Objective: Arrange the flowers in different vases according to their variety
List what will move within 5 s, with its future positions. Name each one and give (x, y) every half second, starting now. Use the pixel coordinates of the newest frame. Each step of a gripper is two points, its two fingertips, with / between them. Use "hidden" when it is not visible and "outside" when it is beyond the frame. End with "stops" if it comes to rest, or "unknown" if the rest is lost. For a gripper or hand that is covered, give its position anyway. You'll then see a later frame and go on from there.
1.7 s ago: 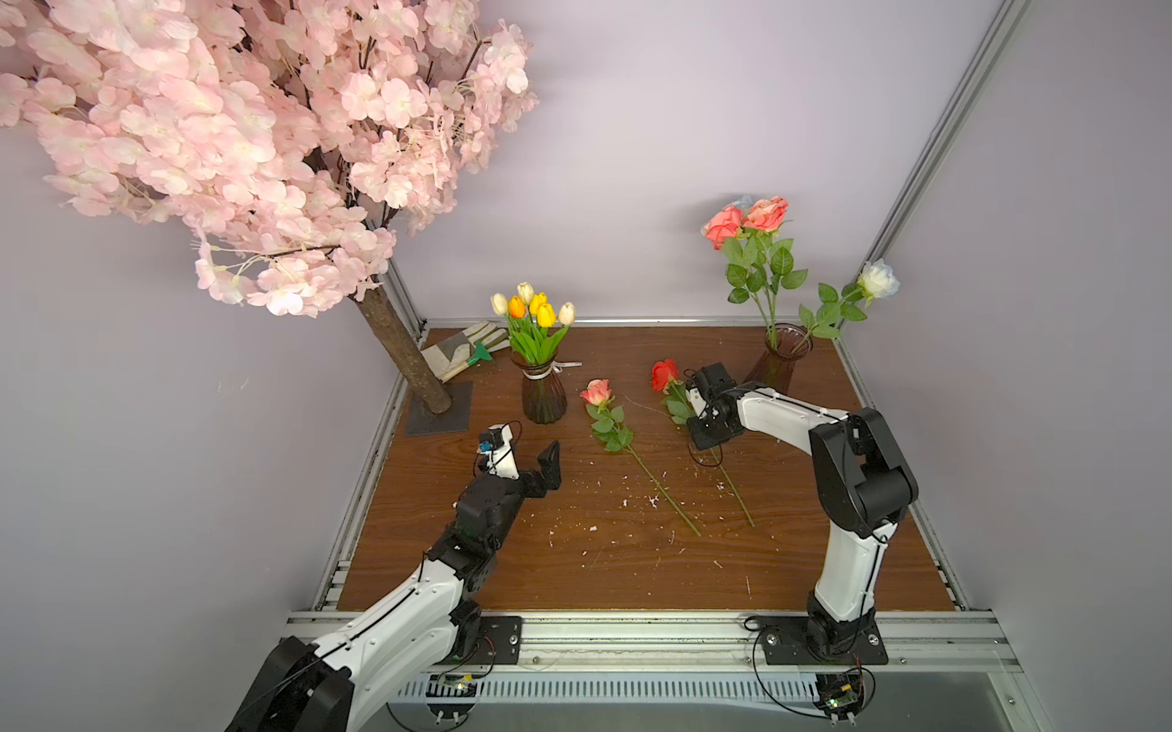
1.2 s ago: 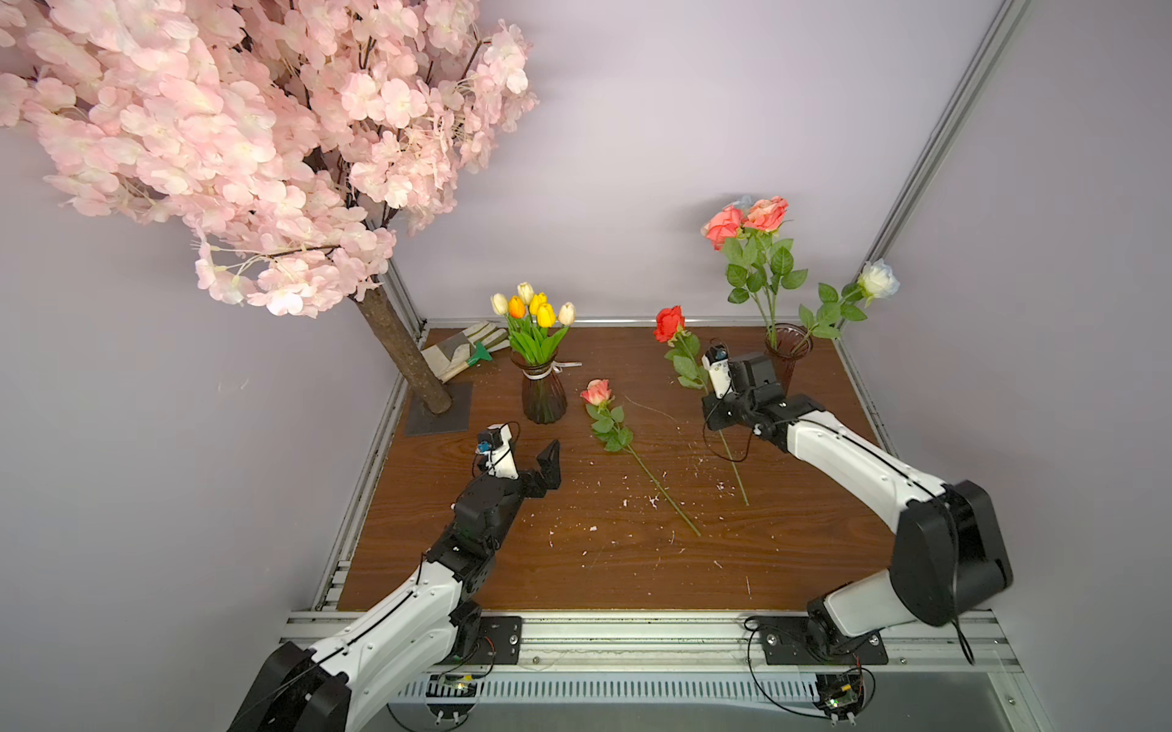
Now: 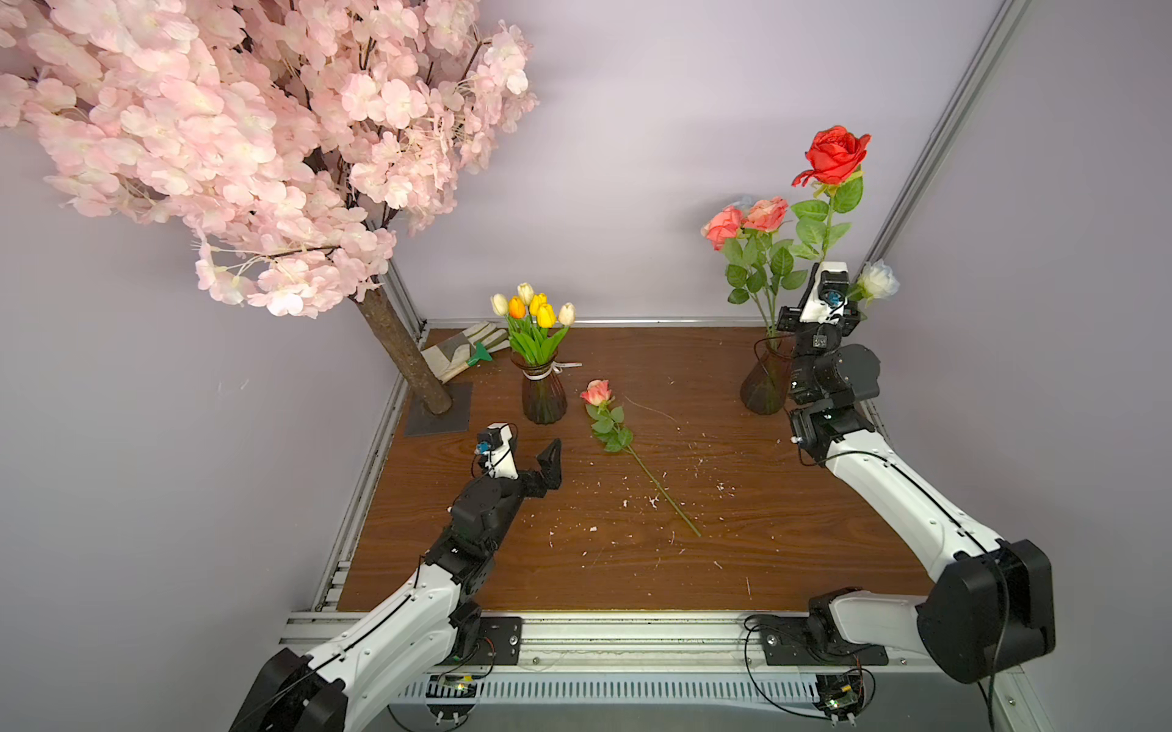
red rose: (822, 229) (799, 254) (764, 296) (760, 313) stops
robot's left gripper: (521, 440)/(560, 441) (521, 439)/(560, 441) (522, 440)/(561, 441) (523, 441)/(562, 443) (528, 441)/(567, 444) (527, 445)/(566, 446) (513, 442)/(553, 438) (500, 447)/(539, 439) stops
robot's right gripper: (820, 265)/(822, 265) (813, 269)/(814, 269) (780, 300)/(820, 302) (768, 373)/(815, 374) (741, 438)/(779, 436) (694, 462)/(729, 450) (661, 466)/(694, 449) (631, 471)/(665, 453) (606, 454)/(641, 440) (626, 465)/(645, 455) (635, 459)/(635, 459)

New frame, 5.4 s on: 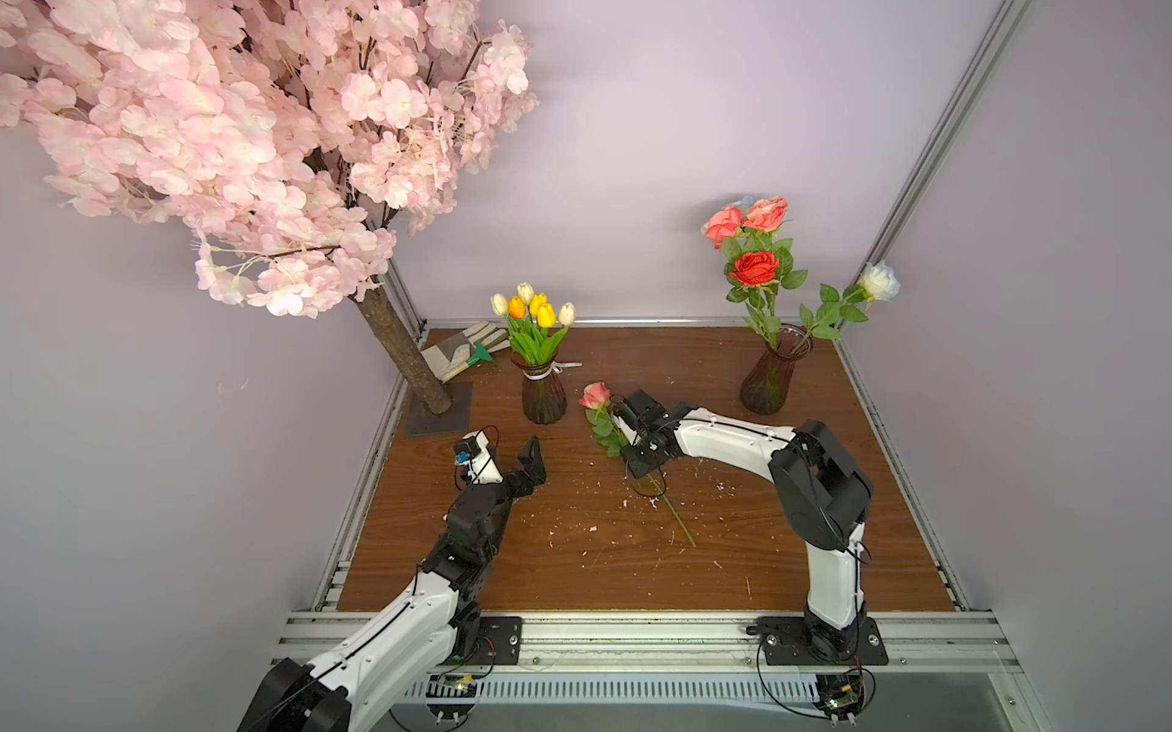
pink rose: (630, 452) (650, 408) (706, 353) (762, 298) (819, 243) (819, 243) (815, 257) (797, 303) (787, 311) stops
robot's left gripper: (496, 447)/(534, 437) (497, 447)/(535, 437) (498, 448)/(536, 438) (500, 449)/(538, 440) (500, 449)/(538, 440) (501, 448)/(539, 439) (505, 447)/(542, 439) (519, 446)/(556, 444) (530, 440)/(564, 446) (512, 452)/(542, 457) (501, 466)/(539, 461)
robot's right gripper: (640, 460)/(640, 460) (659, 425)/(659, 425) (729, 363)/(729, 363) (815, 313)/(815, 313) (814, 281)/(814, 281) (822, 266)/(822, 266) (816, 273)/(816, 273) (784, 295)/(828, 300) (774, 361)/(823, 363) (746, 422)/(785, 414) (752, 438)/(795, 433)

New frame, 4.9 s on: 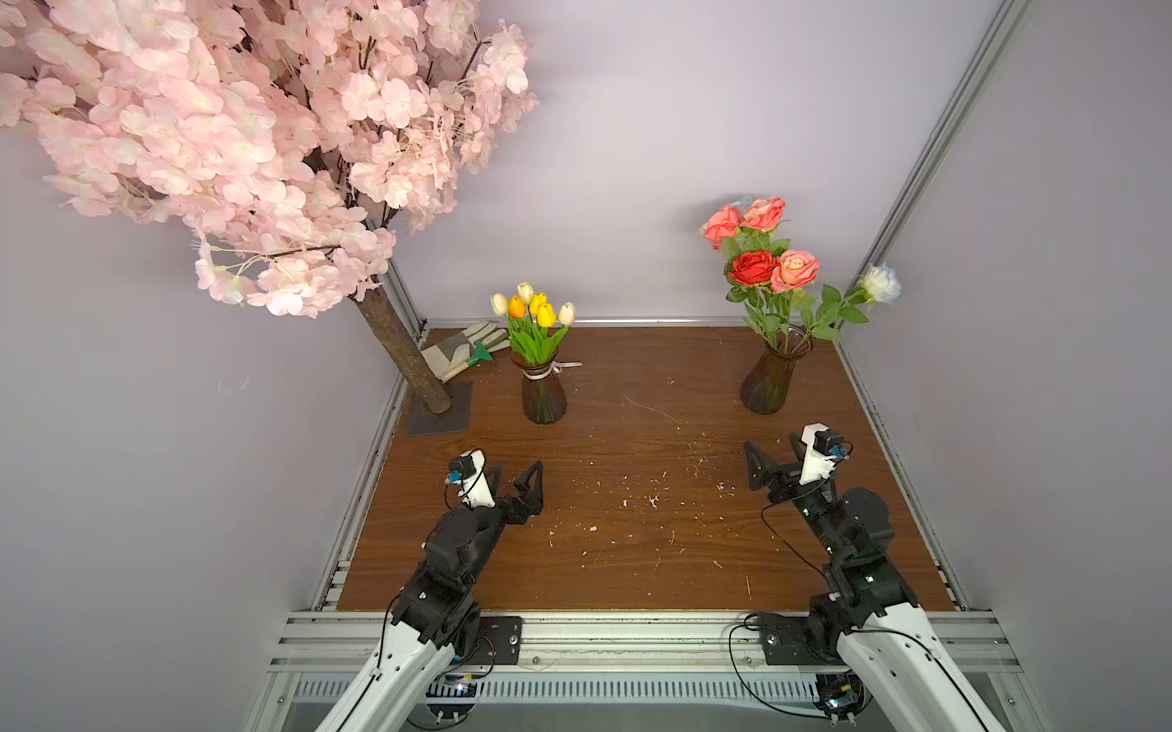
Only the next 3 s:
robot's left gripper: (503, 467)/(539, 464) (467, 444)/(510, 432) (432, 455)/(477, 437) (439, 453)/(483, 439) (451, 437)/(496, 431) (460, 419)/(504, 417) (460, 420)/(504, 418)
robot's right gripper: (747, 443)/(788, 435) (765, 424)/(813, 427) (788, 441)/(838, 450) (793, 442)/(842, 456) (786, 433)/(834, 443) (771, 418)/(817, 423) (771, 419)/(817, 423)

